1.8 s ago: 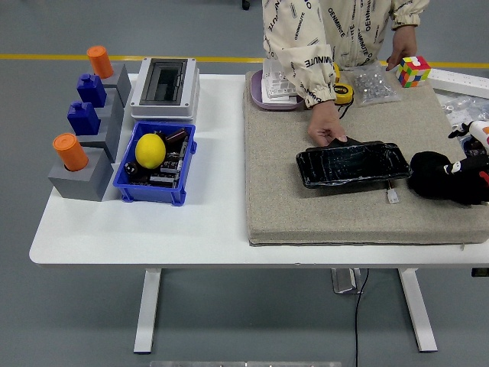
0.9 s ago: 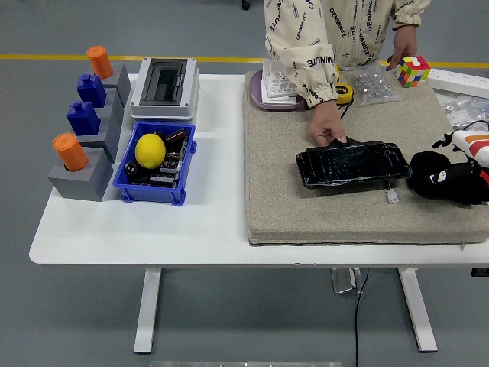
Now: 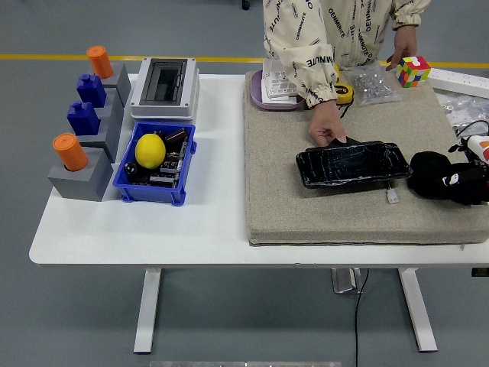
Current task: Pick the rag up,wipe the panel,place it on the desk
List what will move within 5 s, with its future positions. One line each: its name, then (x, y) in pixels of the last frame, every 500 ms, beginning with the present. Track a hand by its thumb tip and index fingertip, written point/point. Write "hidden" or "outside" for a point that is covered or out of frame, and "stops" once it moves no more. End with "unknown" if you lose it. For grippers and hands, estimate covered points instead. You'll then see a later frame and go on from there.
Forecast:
black rag with red tag: (451, 179) (451, 179) (451, 182) (452, 183) (454, 185) (456, 187) (459, 186) (460, 177) (457, 165) (447, 158) (425, 158)
white robot hand: (436, 183)/(449, 151) (429, 187)/(442, 157) (422, 195)/(442, 167) (424, 193)/(442, 168) (427, 193)/(444, 169) (431, 192)/(446, 170) (435, 188)/(448, 167) (436, 178)/(449, 157) (433, 166)/(446, 145) (422, 160)/(433, 139) (397, 160)/(407, 139)

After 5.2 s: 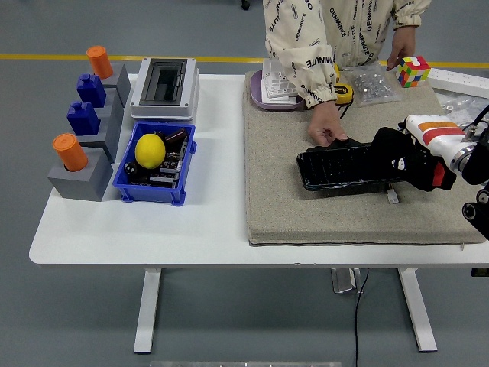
black rag with red tag: (414, 159) (381, 164) (346, 167) (328, 170) (364, 162) (422, 160) (455, 160) (437, 154) (398, 154) (355, 160) (326, 164)
white robot hand: (386, 161)/(395, 140) (351, 167)/(358, 146) (316, 172)/(320, 148) (298, 178)/(301, 153) (334, 166)/(340, 142) (392, 160)/(402, 140) (429, 158)/(442, 138) (407, 154)/(417, 133) (368, 155)/(377, 135) (326, 165)/(330, 142) (297, 174)/(296, 150)
human hand on the right: (388, 61)/(387, 70) (387, 61)/(386, 70) (387, 61)/(387, 70) (387, 61)/(387, 70) (388, 61)/(387, 70) (388, 61)/(387, 70) (388, 61)/(387, 70) (387, 63)/(389, 69) (380, 67)/(396, 69) stops

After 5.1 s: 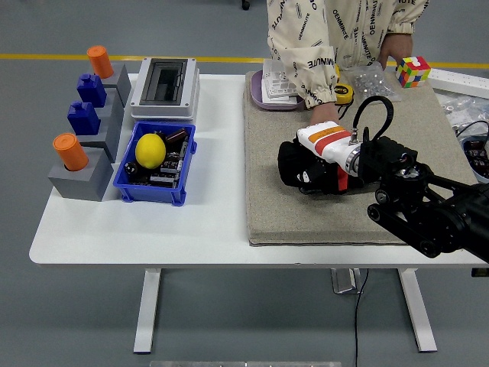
black rag with red tag: (321, 165) (344, 162) (392, 160) (435, 164) (442, 161) (432, 155) (431, 149) (417, 151) (398, 152) (368, 153) (339, 160)
white robot hand: (292, 176)/(290, 152) (313, 169)/(315, 146) (362, 163)/(367, 142) (405, 165)/(413, 144) (411, 163)/(419, 142) (400, 159)/(406, 137) (399, 153)/(406, 131) (386, 154)/(392, 132) (367, 156)/(372, 133) (338, 159)/(341, 136) (309, 168)/(310, 145)

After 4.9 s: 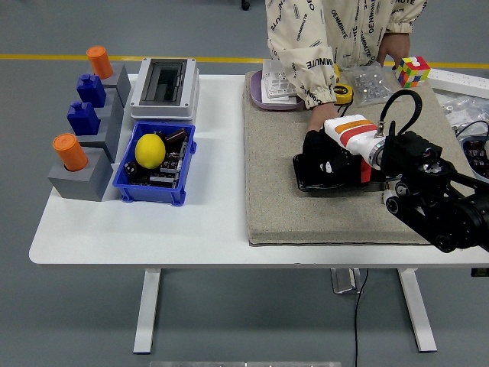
black rag with red tag: (345, 158) (318, 167) (328, 164) (360, 158) (405, 157) (449, 163) (468, 158) (468, 157) (469, 158) (464, 159) (451, 161)
white robot hand: (315, 166)/(316, 142) (287, 178)/(286, 154) (298, 173)/(298, 149) (330, 163)/(333, 141) (374, 161)/(380, 139) (419, 164)/(427, 143) (441, 159)/(452, 138) (439, 158)/(452, 137) (443, 161)/(455, 137) (443, 164)/(456, 134) (444, 170)/(456, 135)
human hand on the right: (379, 67)/(394, 70) (379, 67)/(394, 70) (379, 67)/(394, 70) (380, 66)/(394, 69) (379, 66)/(393, 68) (379, 65)/(393, 67) (379, 65)/(393, 67) (379, 65)/(393, 67) (379, 65)/(393, 67) (379, 65)/(393, 67) (392, 58)/(407, 60)

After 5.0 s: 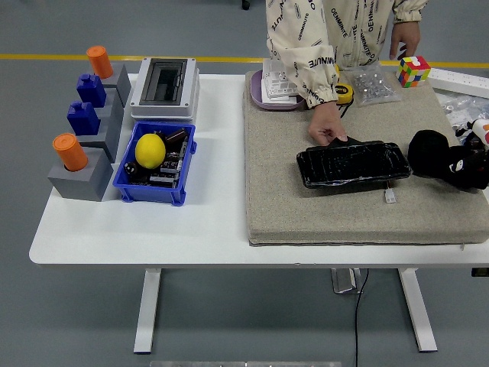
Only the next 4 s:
white robot hand: (444, 170)/(456, 135) (442, 151)/(459, 118) (443, 132)/(469, 94) (451, 124)/(481, 92) (433, 116)/(446, 125) (482, 117)/(461, 104) outside outside outside
human hand on the right: (392, 58)/(407, 60) (409, 36)/(408, 46) (419, 82)/(420, 90) (413, 132)/(429, 141) (407, 144)/(423, 148) (408, 143)/(424, 146) (411, 136)/(421, 140) (406, 75)/(404, 82) (393, 1)/(386, 8)

